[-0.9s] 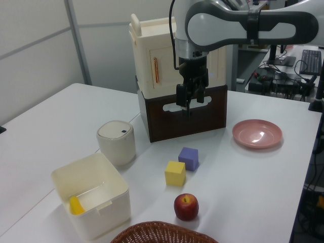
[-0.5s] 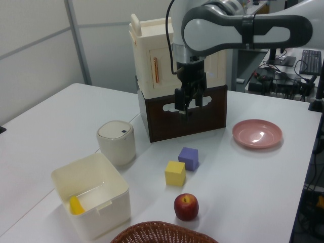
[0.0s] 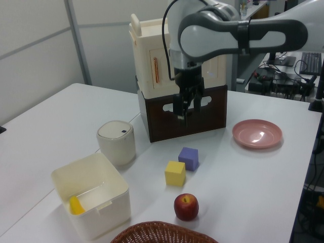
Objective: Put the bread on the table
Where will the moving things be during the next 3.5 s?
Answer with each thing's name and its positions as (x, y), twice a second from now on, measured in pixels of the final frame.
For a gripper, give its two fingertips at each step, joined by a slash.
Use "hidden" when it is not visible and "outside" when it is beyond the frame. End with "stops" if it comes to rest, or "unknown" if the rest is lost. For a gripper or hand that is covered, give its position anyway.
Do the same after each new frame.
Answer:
piece of bread: hidden hidden hidden hidden hidden (178, 241) (179, 195) (172, 181)
gripper: (197, 112)/(184, 126) (189, 139)/(179, 155) (178, 194)/(173, 220) outside outside outside (180, 187)/(177, 195) (190, 147)/(183, 160)

